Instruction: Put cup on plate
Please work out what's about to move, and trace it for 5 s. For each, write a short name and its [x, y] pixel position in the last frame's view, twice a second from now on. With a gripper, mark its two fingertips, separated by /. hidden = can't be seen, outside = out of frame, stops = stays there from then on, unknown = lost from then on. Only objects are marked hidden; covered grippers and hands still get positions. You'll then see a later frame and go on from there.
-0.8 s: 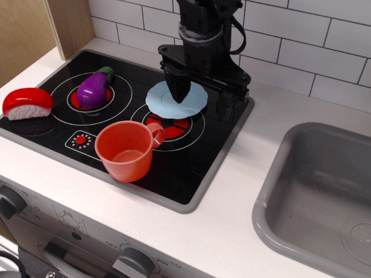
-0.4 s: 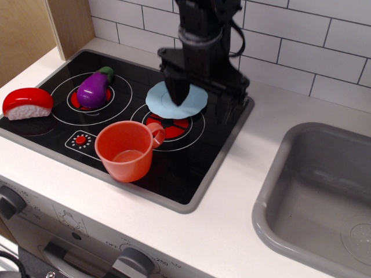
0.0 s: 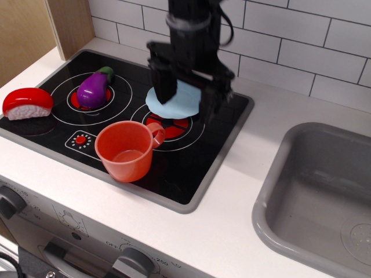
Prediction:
red plastic cup: [128, 150] [128, 150] [128, 150] [127, 150] [131, 146] [143, 131] [161, 104] [166, 96] [170, 91] stops
black robot gripper: [163, 104]/[206, 123] [154, 112]/[191, 135] [148, 120]/[184, 144] [143, 125]/[172, 146] [145, 125]/[167, 141] [162, 114]/[174, 121] [177, 87]/[189, 92] [180, 80]/[192, 85] [181, 75]/[195, 81] [181, 71]/[206, 82] [197, 69]/[230, 87]

